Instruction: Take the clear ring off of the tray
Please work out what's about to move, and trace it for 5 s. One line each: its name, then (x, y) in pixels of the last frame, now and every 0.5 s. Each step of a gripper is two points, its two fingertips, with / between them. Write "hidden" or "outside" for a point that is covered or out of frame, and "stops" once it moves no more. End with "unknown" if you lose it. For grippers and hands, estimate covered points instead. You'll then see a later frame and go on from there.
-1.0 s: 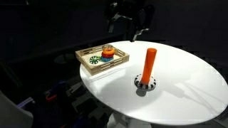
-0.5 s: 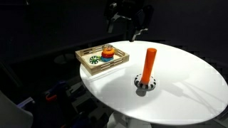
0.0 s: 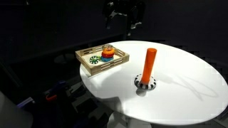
gripper: (127, 35)/(108, 29) (126, 29)/(110, 26) (126, 27)/(112, 28) (125, 26)/(113, 28) (125, 27)/(113, 29) (120, 31)/(109, 32) (116, 40)/(106, 40) (118, 45)/(108, 44) (119, 46)/(109, 45) (119, 48)/(109, 46) (117, 49)/(111, 48)

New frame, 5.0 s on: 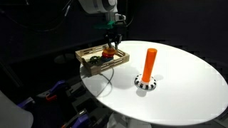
clear plastic ring: (108, 47) (110, 47) (114, 48) (118, 49) (121, 56) (121, 63) (120, 68) (120, 73) (120, 74) stops
gripper: (117, 49)/(111, 48) (115, 49)/(112, 49) (118, 47)/(116, 46) (124, 51)/(121, 50) (129, 60)/(126, 59) (127, 65)/(124, 64) (125, 71)/(122, 70) (125, 77)/(122, 75) (125, 77)/(121, 75) (129, 71)/(119, 67) (124, 58)/(114, 54)

